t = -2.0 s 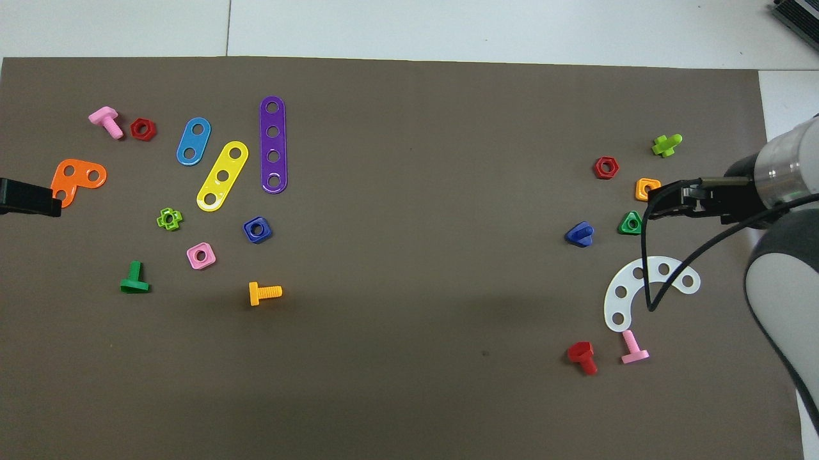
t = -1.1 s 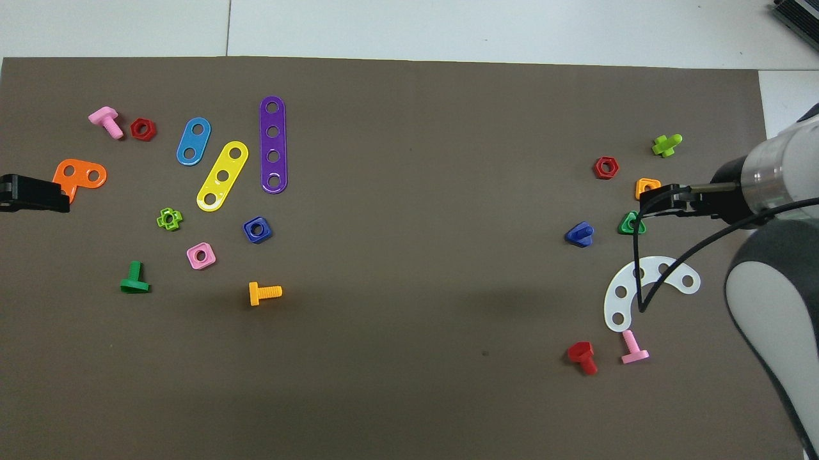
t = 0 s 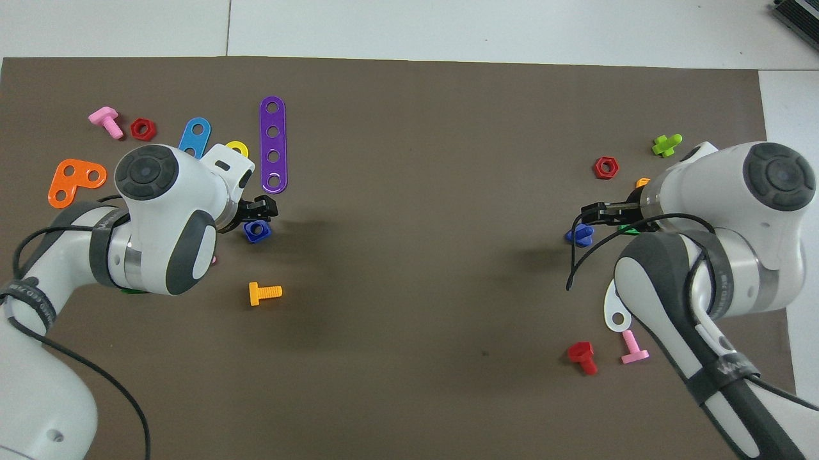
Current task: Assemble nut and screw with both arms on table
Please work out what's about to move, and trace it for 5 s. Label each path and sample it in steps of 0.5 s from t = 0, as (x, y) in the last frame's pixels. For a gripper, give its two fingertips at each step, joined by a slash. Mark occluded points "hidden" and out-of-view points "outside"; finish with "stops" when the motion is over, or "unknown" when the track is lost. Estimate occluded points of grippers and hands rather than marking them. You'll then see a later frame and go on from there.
blue square nut: (257, 230) (257, 230) (256, 232) (242, 214) (237, 200) (240, 197) (252, 196) (284, 214) (335, 238) hidden hidden
blue triangular-head screw: (581, 235) (581, 235) (580, 235) (538, 232) (491, 234) hidden hidden (422, 248) stops
robot's left gripper: (265, 214)/(223, 225) (267, 214)/(234, 228) (262, 217)/(242, 227) (257, 206)/(236, 215) (244, 184)/(222, 195) (246, 182)/(224, 194) (255, 175)/(234, 189) (279, 200)/(256, 206) (354, 231)/(330, 234) (399, 225)/(377, 232) (429, 233)/(407, 241)
robot's right gripper: (637, 219)/(590, 219) (607, 227)/(568, 227) (589, 230)/(576, 230) (562, 225)/(553, 225) (499, 225)/(489, 225) (432, 243)/(423, 241) (439, 243)/(412, 239) (506, 219)/(457, 208) (645, 206)/(588, 194) (723, 199)/(658, 188) (743, 195)/(672, 189)

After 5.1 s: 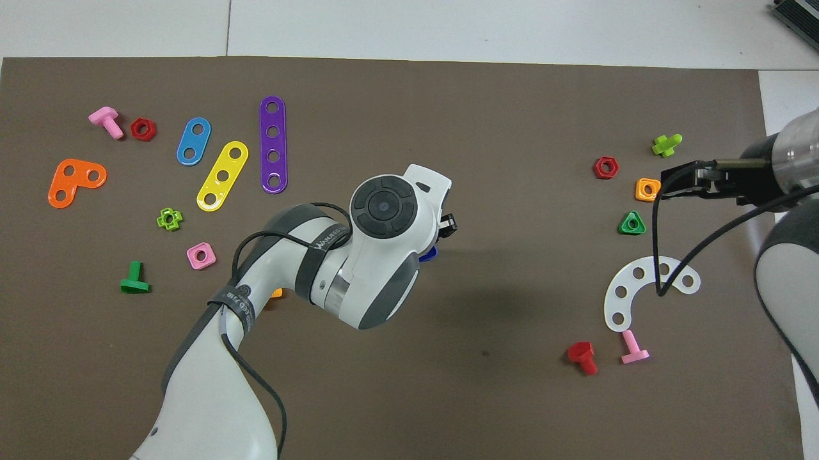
blue square nut: hidden hidden hidden hidden hidden (413, 248) (415, 240) (428, 244) stops
robot's left gripper: (432, 235)/(410, 243) (438, 237)/(417, 245) (438, 239)/(417, 247) (436, 240)/(415, 248) (428, 241)/(407, 249) (413, 238)/(392, 246) (420, 226)/(400, 236) (440, 234)/(420, 244) stops

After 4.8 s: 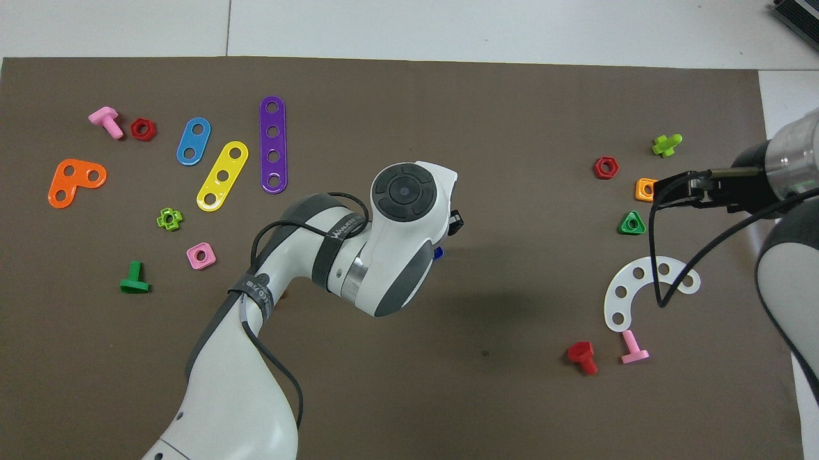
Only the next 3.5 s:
robot's left gripper: (437, 237)/(417, 247) (432, 236)/(412, 247) (425, 239)/(405, 249) (426, 240)/(407, 250) (436, 230)/(396, 251) (375, 176)/(332, 205) (245, 197)/(186, 215) (118, 247)/(49, 252)
robot's right gripper: (728, 204)/(659, 202) (728, 204)/(659, 202) (726, 201)/(657, 199) (726, 201)/(657, 199) (726, 201)/(658, 199) (737, 202)/(667, 199) (745, 215)/(674, 213) (745, 216)/(673, 213)

